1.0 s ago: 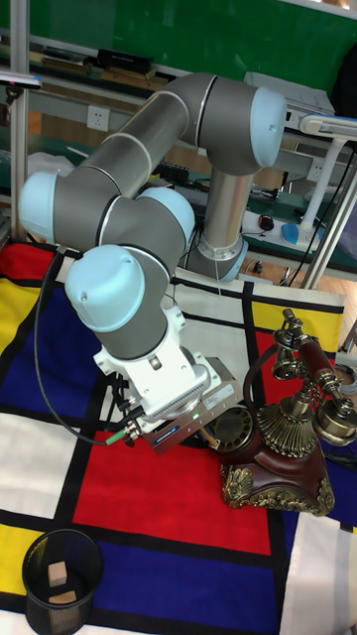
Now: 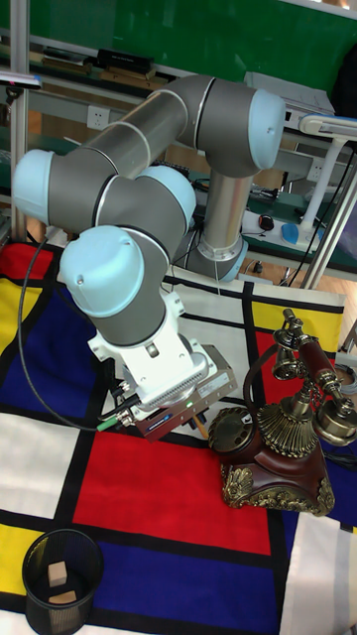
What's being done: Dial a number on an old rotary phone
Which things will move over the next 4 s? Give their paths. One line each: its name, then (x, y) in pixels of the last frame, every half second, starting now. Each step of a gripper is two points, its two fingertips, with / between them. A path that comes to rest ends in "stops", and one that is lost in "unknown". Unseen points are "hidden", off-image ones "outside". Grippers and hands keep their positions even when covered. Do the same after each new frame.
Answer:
wooden stick: (198, 423) (199, 424) (199, 426) (199, 429) (198, 429) (197, 429) (198, 430) (199, 432) (200, 433)
robot gripper: (195, 428)/(204, 422) (195, 430)/(205, 424) (195, 432)/(205, 426) (195, 435)/(205, 429) (195, 435)/(204, 429) (194, 435)/(203, 430) (195, 436)/(204, 430) (196, 437)/(206, 432) (197, 438)/(207, 432)

